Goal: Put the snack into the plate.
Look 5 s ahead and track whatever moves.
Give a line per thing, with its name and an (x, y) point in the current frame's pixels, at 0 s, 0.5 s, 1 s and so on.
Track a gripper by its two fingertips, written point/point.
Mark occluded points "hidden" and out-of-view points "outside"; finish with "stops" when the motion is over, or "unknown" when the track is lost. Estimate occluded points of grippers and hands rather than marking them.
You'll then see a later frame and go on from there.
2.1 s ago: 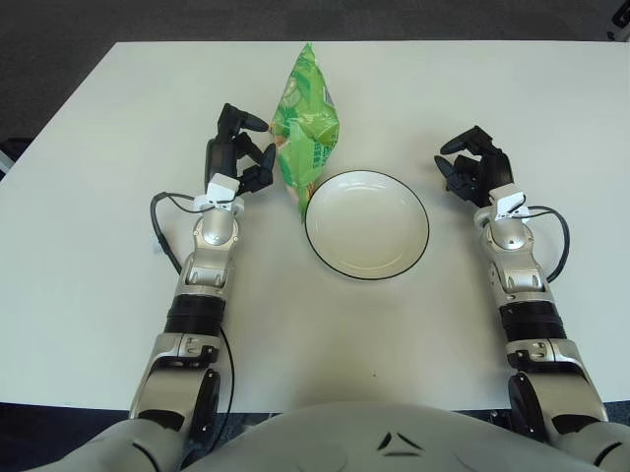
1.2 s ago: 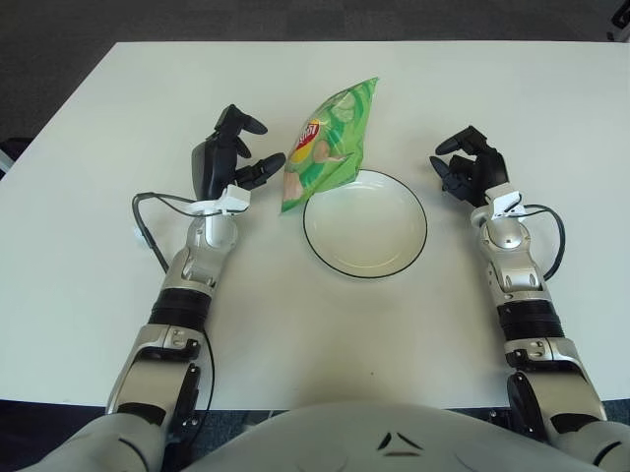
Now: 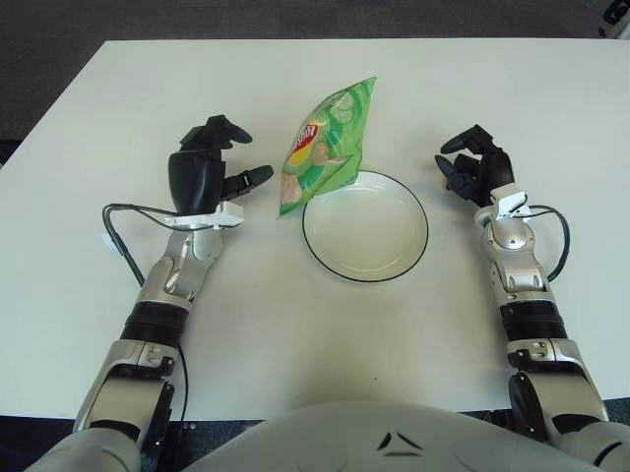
left gripper: (272, 169)/(251, 140) (284, 192)/(272, 158) (286, 219)/(286, 159) (289, 227)/(284, 145) (293, 225)/(276, 129) (294, 213)/(265, 113) (297, 205)/(260, 101) (307, 206)/(280, 100) (312, 206)/(294, 99) (317, 202)/(301, 99) (318, 195)/(305, 102)

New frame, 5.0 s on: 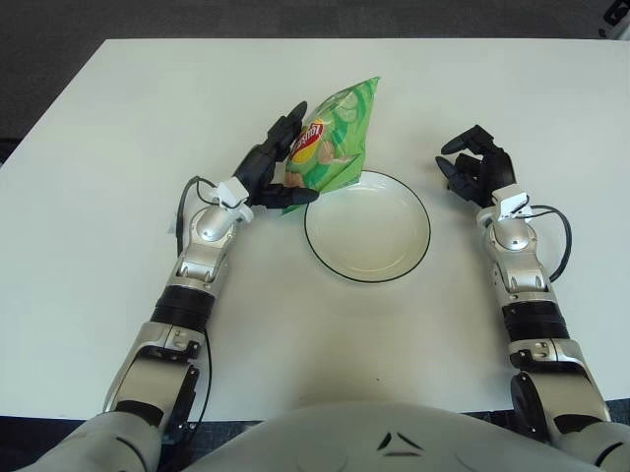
green chip bag: (331, 144) (334, 141) (338, 140) (344, 142) (349, 149) (348, 148) (344, 147) (344, 142) (341, 134) (341, 138) (332, 147)
white plate with dark rim: (366, 225) (366, 225) (366, 226) (367, 228) (377, 242) (379, 244) stops
left gripper: (318, 195)/(305, 102) (327, 193)/(315, 106) (335, 193)/(326, 111) (344, 197)/(340, 119) (344, 189)/(345, 137) (344, 184)/(337, 141) (344, 182)/(334, 140) (344, 179)/(331, 138) (338, 165)/(322, 132) (337, 136)/(322, 101) (333, 135)/(321, 99)

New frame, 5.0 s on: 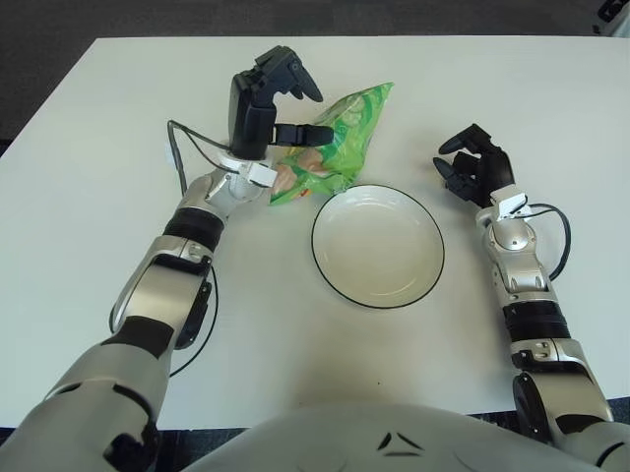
left gripper: (333, 135)/(321, 99) (328, 126)/(316, 91) (336, 122)/(328, 86) (342, 134)/(338, 90) (331, 155)/(342, 98) (327, 151)/(341, 89) (328, 156)/(341, 96) (336, 158)/(346, 103) (342, 159)/(349, 105) (345, 158)/(351, 104) (348, 157)/(352, 103)

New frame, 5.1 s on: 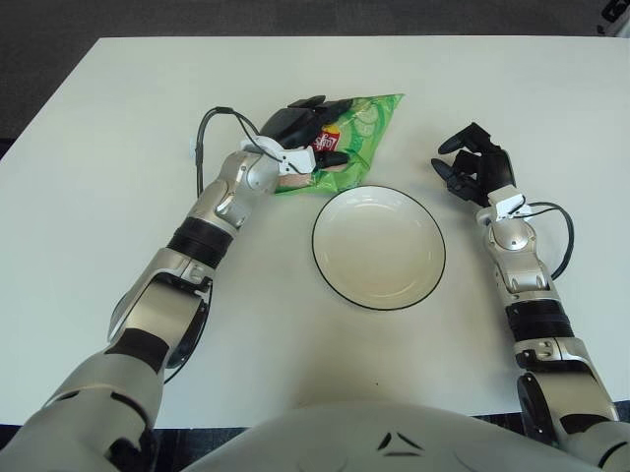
green chip bag: (337, 145) (335, 143) (331, 139) (327, 135) (325, 134) (322, 135) (319, 144) stops
left gripper: (348, 157)/(352, 102) (348, 150)/(349, 105) (343, 139)/(340, 102) (333, 131)/(330, 97) (328, 132)/(326, 96) (320, 132)/(318, 102) (314, 112)/(311, 82) (315, 88)/(314, 55) (312, 105)/(324, 63) (307, 133)/(336, 79) (305, 156)/(346, 93)

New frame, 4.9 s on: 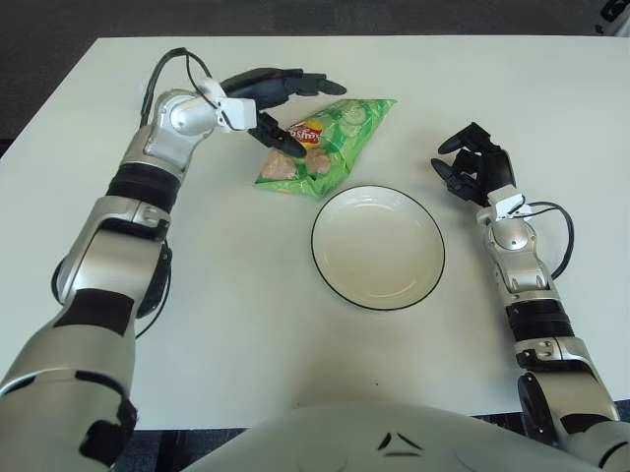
green chip bag: (320, 147) (322, 147) (325, 147) (327, 147) (332, 147) (333, 148) (330, 145) (328, 141) (332, 128) (344, 103) (354, 92)
left gripper: (304, 154)/(345, 91) (310, 162)/(349, 98) (315, 170)/(353, 105) (321, 178)/(356, 111) (332, 179)/(365, 114) (336, 176)/(367, 121) (330, 164)/(358, 116) (317, 158)/(347, 109) (308, 150)/(341, 97) (304, 136)/(340, 72) (306, 126)/(342, 57)

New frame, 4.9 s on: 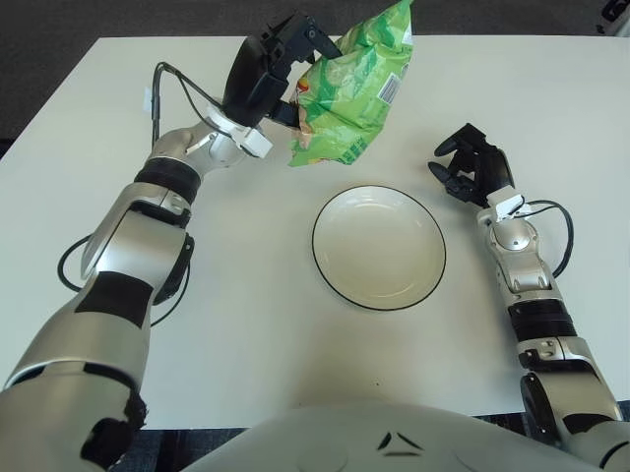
green chip bag: (351, 90) (364, 97) (376, 116) (386, 139) (386, 181) (386, 191) (388, 192) (382, 190) (365, 195) (357, 204) (354, 213)
left gripper: (305, 126)/(340, 56) (309, 126)/(351, 63) (319, 142)/(363, 82) (327, 160)/(374, 106) (329, 187)/(383, 147) (322, 201)/(392, 159) (310, 211)/(403, 152) (299, 197)/(398, 114) (287, 167)/(378, 63) (271, 143)/(363, 29) (258, 129)/(354, 12)

